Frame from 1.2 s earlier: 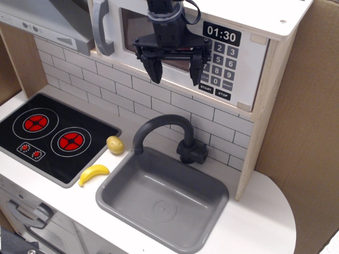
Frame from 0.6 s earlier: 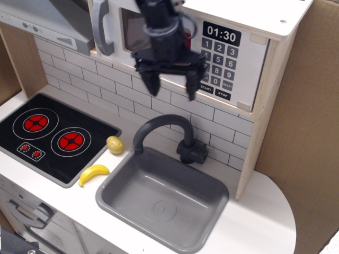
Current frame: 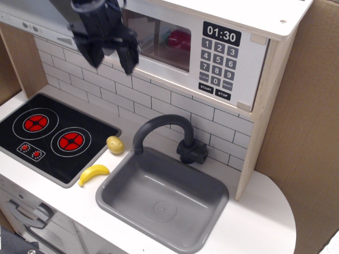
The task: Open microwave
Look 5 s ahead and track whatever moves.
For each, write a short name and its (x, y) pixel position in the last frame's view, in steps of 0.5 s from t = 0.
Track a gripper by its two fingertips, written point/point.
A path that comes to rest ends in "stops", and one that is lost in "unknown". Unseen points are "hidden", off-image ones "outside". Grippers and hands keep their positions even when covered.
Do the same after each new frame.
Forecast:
white microwave door: (177, 49) (177, 49) (177, 49) (177, 49) (170, 55) (166, 59) (163, 60) (162, 62) (161, 62) (156, 72) (153, 93)
black robot gripper: (95, 67)/(129, 74) (86, 44)/(118, 50) (87, 35)/(115, 41) (89, 35)/(105, 39) (76, 50)/(88, 55) outside outside outside (83, 22)/(113, 23) (86, 51)/(119, 55) (109, 79)/(147, 85)

